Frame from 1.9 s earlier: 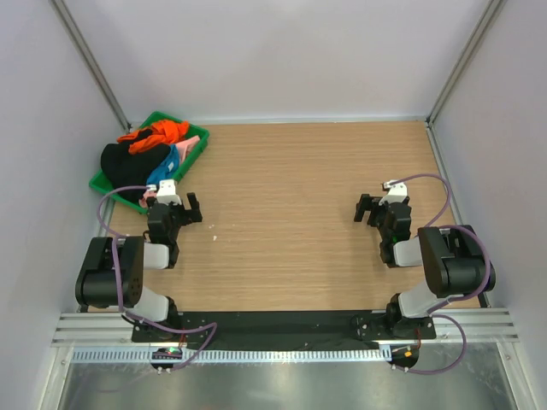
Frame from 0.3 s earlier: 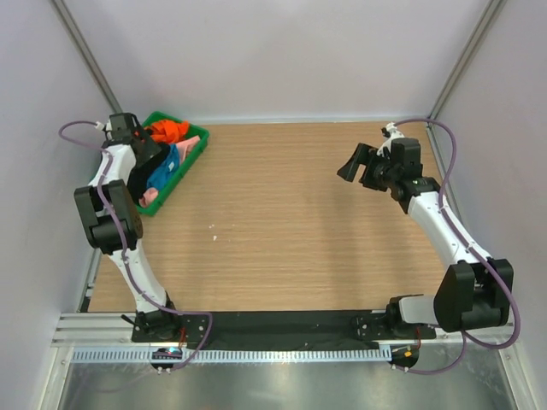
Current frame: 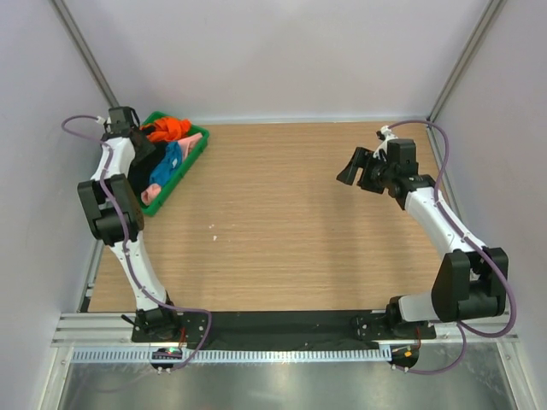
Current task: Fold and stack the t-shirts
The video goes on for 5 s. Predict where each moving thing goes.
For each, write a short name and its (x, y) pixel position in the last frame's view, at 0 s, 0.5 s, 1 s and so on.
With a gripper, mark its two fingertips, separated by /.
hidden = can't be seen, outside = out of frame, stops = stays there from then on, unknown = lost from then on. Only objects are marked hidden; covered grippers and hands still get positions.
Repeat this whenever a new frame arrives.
black t-shirt: (134, 164) (133, 165) (135, 152) (120, 124) (107, 109) (238, 166) (285, 210) (293, 225) (293, 225) (293, 223) (298, 230)
robot's left gripper: (143, 159)/(151, 152) (138, 155)/(141, 153) (122, 139)/(124, 136) (95, 99)/(97, 96) (76, 54)/(77, 51) (233, 140)/(238, 137) (237, 182)/(258, 173) (253, 225)/(269, 222) (256, 248)/(269, 247) (264, 247)/(265, 247) (263, 189)/(263, 189)
robot's right gripper: (339, 177)/(357, 183) (338, 178)/(346, 181) (330, 183)/(338, 185) (330, 184)/(338, 186) (330, 184)/(340, 186) (343, 177)/(362, 182) (321, 207)/(350, 206) (311, 224)/(329, 228) (311, 231)/(323, 234) (318, 234)/(318, 234) (316, 188)/(316, 188)

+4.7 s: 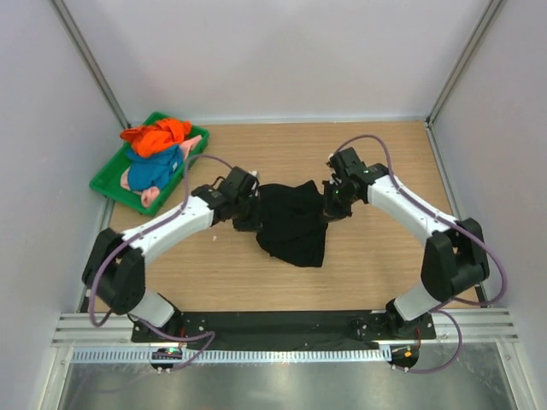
black t-shirt: (292, 221) (302, 237) (312, 253) (312, 253) (312, 254) (310, 252) (303, 244) (279, 215) (285, 217) (290, 229) (284, 218)
robot's left gripper: (262, 231)/(262, 231) (260, 189)/(260, 189) (233, 188)/(254, 189) (249, 270)/(268, 272) (269, 309)/(285, 314) (282, 308)/(282, 308) (265, 255)/(265, 255) (210, 184)/(210, 184) (150, 185)/(150, 185) (156, 189)/(156, 189) (125, 161)/(125, 161)
robot's right gripper: (320, 222)/(320, 222) (322, 187)/(322, 187) (309, 169)/(317, 169) (316, 246)/(329, 245) (313, 293)/(325, 292) (314, 290)/(323, 290) (337, 242)/(337, 242) (375, 171)/(375, 171) (423, 181)/(423, 181) (435, 174)/(435, 174) (470, 175)/(470, 175)

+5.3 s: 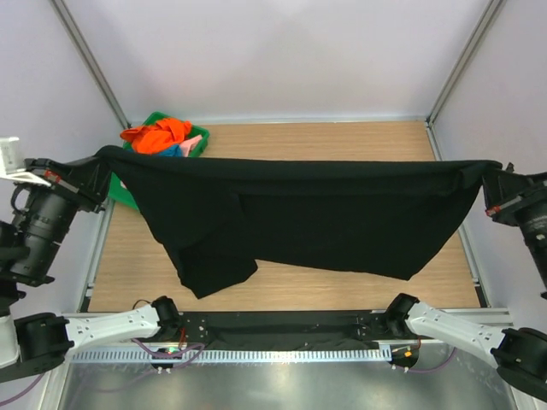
black t-shirt: (289, 216) (288, 210) (287, 205) (287, 203) (289, 203) (289, 203) (289, 203) (302, 196) stops
robot's left gripper: (117, 151)/(117, 151) (196, 159)/(196, 159) (209, 117)/(209, 117) (190, 130)/(217, 128) (185, 238)/(206, 234) (189, 249)/(206, 239) (182, 246)/(197, 235) (186, 239)/(200, 230) (205, 231)/(219, 222) (226, 211)/(237, 199) (234, 204)/(239, 197)
robot's right gripper: (480, 164)/(480, 164) (406, 161)/(406, 161) (400, 140)/(400, 140) (384, 155)/(402, 159) (302, 225)/(318, 225) (260, 269)/(272, 267) (264, 266)/(264, 266) (266, 185)/(270, 188) (289, 202)/(300, 206) (343, 214)/(356, 219) (358, 217)/(371, 223)

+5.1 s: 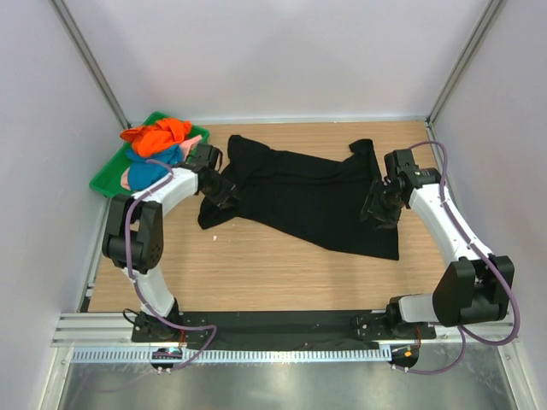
black t-shirt: (306, 194) (306, 194) (306, 194) (306, 194) (305, 195) (305, 195) (305, 195) (305, 194) (305, 193) (303, 189) (298, 179)
robot's left gripper: (234, 204)/(238, 198) (223, 208)/(233, 195) (229, 207)/(236, 196) (231, 201)/(231, 201) (204, 189)/(204, 189) (207, 193)/(207, 193) (210, 196)/(210, 196) (210, 196)/(210, 196) (210, 196)/(210, 196) (209, 188)/(209, 188) (206, 163)/(206, 163)
robot's right gripper: (361, 220)/(375, 226) (362, 220)/(375, 227) (362, 219)/(375, 226) (367, 222)/(380, 229) (378, 242)/(391, 253) (381, 255)/(392, 266) (384, 257)/(393, 267) (387, 255)/(397, 264) (390, 255)/(394, 258) (395, 245)/(395, 245) (388, 199)/(388, 199)

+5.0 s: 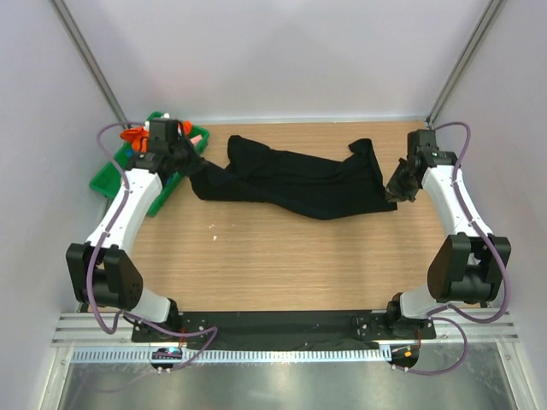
black t-shirt: (298, 180) (293, 157) (279, 133) (259, 139) (253, 158) (248, 158) (296, 179) (314, 102) (305, 113) (308, 158) (314, 213)
robot's left gripper: (206, 163)/(206, 163) (194, 110)/(194, 110) (152, 49)/(152, 49) (50, 28)/(50, 28) (26, 8)/(26, 8) outside (203, 29)/(203, 29) (193, 12)/(193, 12) outside (110, 0)/(110, 0) (239, 116)/(239, 116)
robot's right gripper: (388, 199)/(388, 199) (395, 144)/(395, 144) (433, 86)/(433, 86) (510, 78)/(510, 78) (520, 83)/(520, 83) outside (463, 108)/(463, 108) (485, 88)/(485, 88) outside outside (445, 160)/(445, 160)

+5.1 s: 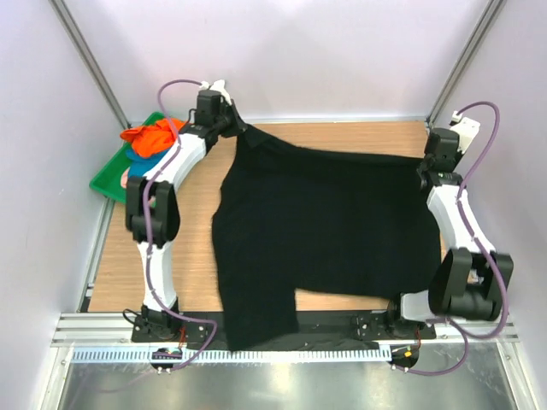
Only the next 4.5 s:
black t-shirt: (316, 229) (319, 202) (322, 199) (324, 198) (324, 200) (324, 204) stops
robot's left gripper: (245, 125)/(245, 125) (251, 110)/(251, 110) (255, 116)/(255, 116) (257, 118)/(257, 118) (255, 130)/(255, 130) (248, 142)/(248, 142) (247, 160)/(247, 160) (231, 177)/(245, 167) (234, 139)/(241, 135) (234, 163)/(238, 161)
robot's right gripper: (445, 162)/(445, 162) (433, 162)/(433, 162) (437, 146)/(437, 146) (433, 126)/(433, 126) (436, 137)/(436, 137) (433, 144)/(433, 144) (429, 151)/(429, 151) (427, 166)/(434, 171) (414, 169)/(424, 177) (354, 193)/(366, 198)

